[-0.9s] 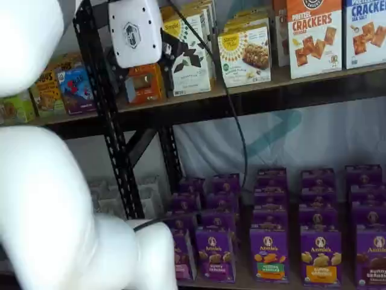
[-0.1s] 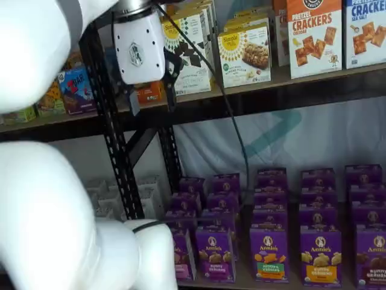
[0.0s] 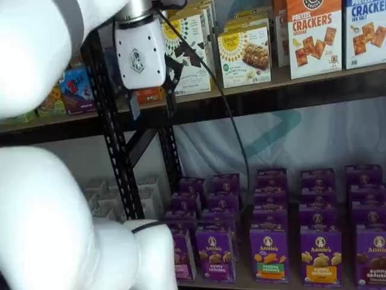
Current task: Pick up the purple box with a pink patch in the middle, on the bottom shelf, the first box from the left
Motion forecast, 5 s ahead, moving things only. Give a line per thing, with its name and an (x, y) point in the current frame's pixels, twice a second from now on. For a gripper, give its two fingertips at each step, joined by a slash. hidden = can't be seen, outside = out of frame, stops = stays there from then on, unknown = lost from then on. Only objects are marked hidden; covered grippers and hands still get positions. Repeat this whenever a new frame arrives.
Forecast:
gripper: (137, 114)/(171, 112) (147, 139)/(179, 137) (155, 168)/(185, 167) (164, 195)/(191, 193) (167, 210)/(193, 209) (169, 221)/(193, 221) (173, 228)/(197, 229) (171, 238)/(194, 239) (168, 243)/(190, 243) (166, 240)/(186, 240) (168, 235)/(189, 235)

